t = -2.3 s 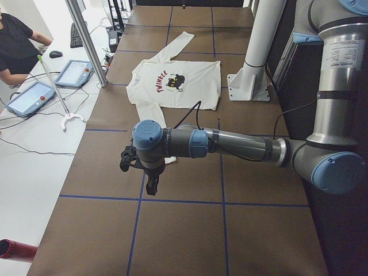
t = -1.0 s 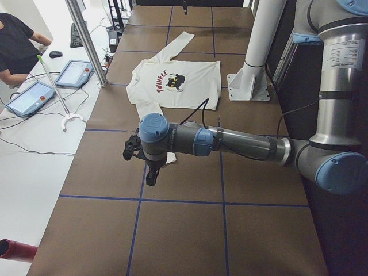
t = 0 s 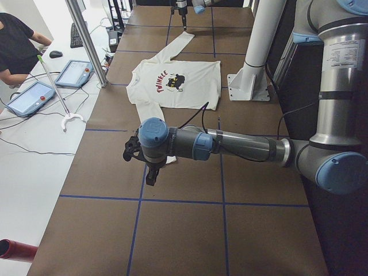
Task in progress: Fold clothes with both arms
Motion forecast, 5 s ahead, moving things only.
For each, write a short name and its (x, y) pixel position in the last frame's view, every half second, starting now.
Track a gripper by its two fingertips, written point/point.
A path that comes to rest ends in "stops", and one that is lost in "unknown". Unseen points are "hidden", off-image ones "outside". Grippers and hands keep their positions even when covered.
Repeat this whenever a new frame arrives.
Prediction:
robot's left gripper: (154, 181)/(161, 161) (154, 181)/(161, 161) (154, 180)/(161, 160) (153, 179)/(161, 159) (153, 179)/(160, 159) (152, 177)/(160, 158) (151, 174)/(160, 155) (156, 170)/(163, 151) (158, 170)/(162, 154) (153, 166)/(156, 153) (159, 166)/(161, 158)
robot's right gripper: (185, 31)/(185, 27) (184, 33)/(184, 30) (184, 33)/(184, 32) (182, 31)/(182, 31) (174, 39)/(174, 39) (161, 69)/(161, 69) (164, 95)/(165, 94) (157, 89)/(162, 85) (157, 50)/(164, 49) (165, 29)/(170, 28) (167, 28)/(171, 26)

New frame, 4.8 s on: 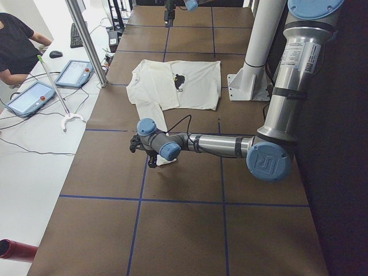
robot's left gripper: (157, 167)/(160, 156) (160, 161)/(161, 160) (161, 125)/(161, 125) (171, 77)/(171, 77) (176, 58)/(176, 58) (175, 57)/(175, 50) (174, 67)/(174, 56) (174, 80)/(175, 70) stops
robot's right gripper: (167, 28)/(171, 26) (167, 28)/(171, 26) (168, 26)/(172, 25) (168, 19)/(172, 18) (169, 16)/(171, 15) (169, 17)/(171, 15) (176, 34)/(180, 32) (200, 59)/(204, 55) (213, 64)/(216, 59) (216, 64)/(219, 59) (217, 63)/(218, 62)

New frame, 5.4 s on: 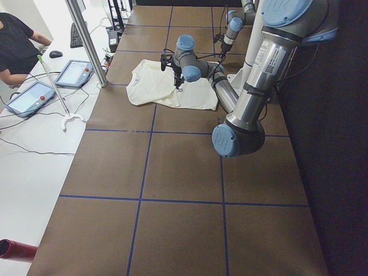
cream long-sleeved shirt: (171, 83) (171, 83) (171, 83) (171, 83) (171, 83) (171, 83) (173, 83) (175, 82) (174, 83) (170, 83) (163, 84)
robot's left gripper: (175, 85)/(175, 74) (181, 91)/(180, 80) (196, 98)/(194, 89) (209, 106)/(206, 98) (214, 109)/(211, 102) (215, 110)/(213, 104) (215, 108)/(214, 107) (218, 100)/(218, 99) (220, 95)/(220, 95) (192, 88)/(192, 88) (164, 91)/(164, 91)
robot's right gripper: (219, 63)/(219, 63) (219, 62)/(219, 62) (219, 60)/(219, 60) (219, 59)/(219, 59) (219, 60)/(219, 59) (219, 59)/(219, 59) (219, 59)/(219, 59) (220, 57)/(220, 57) (221, 51)/(221, 51) (205, 50)/(205, 50) (177, 49)/(178, 49)

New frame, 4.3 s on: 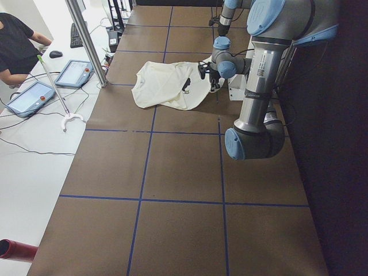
cream long-sleeved shirt: (173, 83) (166, 84) (161, 85) (159, 85) (156, 85) (154, 85) stops
robot's left gripper: (208, 90)/(208, 89) (176, 88)/(176, 88) (157, 96)/(157, 96) (147, 101)/(147, 101) (142, 104)/(142, 104) (139, 102)/(139, 102) (138, 102)/(138, 102) (138, 105)/(138, 104) (138, 106)/(137, 100) stops
robot's right gripper: (215, 50)/(215, 50) (190, 49)/(190, 49) (165, 50)/(165, 50) (152, 57)/(152, 56) (150, 58)/(150, 58) (148, 54)/(148, 54) (149, 54)/(149, 54) (150, 56)/(150, 56) (150, 55)/(152, 53) (168, 58)/(173, 56) (173, 65)/(179, 62)

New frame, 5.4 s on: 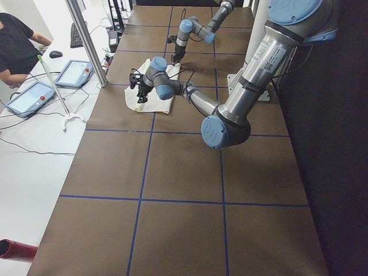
cream long-sleeved shirt: (153, 87) (161, 83) (170, 78) (177, 75) (183, 73) (188, 71) (193, 69) (192, 70) (188, 75) (184, 79) (177, 81)
robot's left gripper: (139, 103)/(138, 97) (140, 107)/(139, 101) (140, 107)/(139, 101) (141, 104)/(140, 98) (152, 93)/(151, 86) (178, 89)/(176, 83) (189, 95)/(186, 89) (189, 95)/(186, 90) (184, 95)/(184, 95) (155, 95)/(155, 94) (139, 85)/(139, 84)
robot's right gripper: (173, 66)/(178, 63) (175, 65)/(175, 65) (180, 59)/(180, 59) (205, 49)/(205, 49) (227, 51)/(227, 50) (214, 47)/(218, 43) (205, 42)/(210, 39) (204, 42)/(209, 39) (204, 42)/(209, 39) (201, 41)/(206, 38) (190, 49)/(196, 46)

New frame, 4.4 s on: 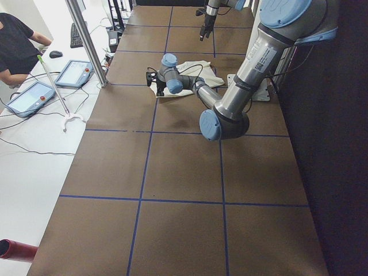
cream long-sleeved shirt: (185, 79) (179, 80) (173, 82) stops
robot's left gripper: (162, 96)/(162, 96) (139, 87)/(139, 86) (151, 84)/(151, 76) (157, 86)/(157, 77) (157, 88)/(157, 79) (157, 89)/(157, 80) (157, 89)/(157, 81) (157, 89)/(157, 80) (157, 89)/(157, 81) (158, 91)/(157, 82) (158, 92)/(158, 84)
robot's right gripper: (202, 42)/(207, 38) (192, 46)/(198, 43) (183, 62)/(189, 58) (190, 69)/(191, 62) (198, 74)/(195, 65) (200, 76)/(197, 67) (201, 72)/(197, 63) (201, 60)/(196, 51) (190, 65)/(186, 55) (183, 72)/(179, 62) (183, 71)/(179, 62)

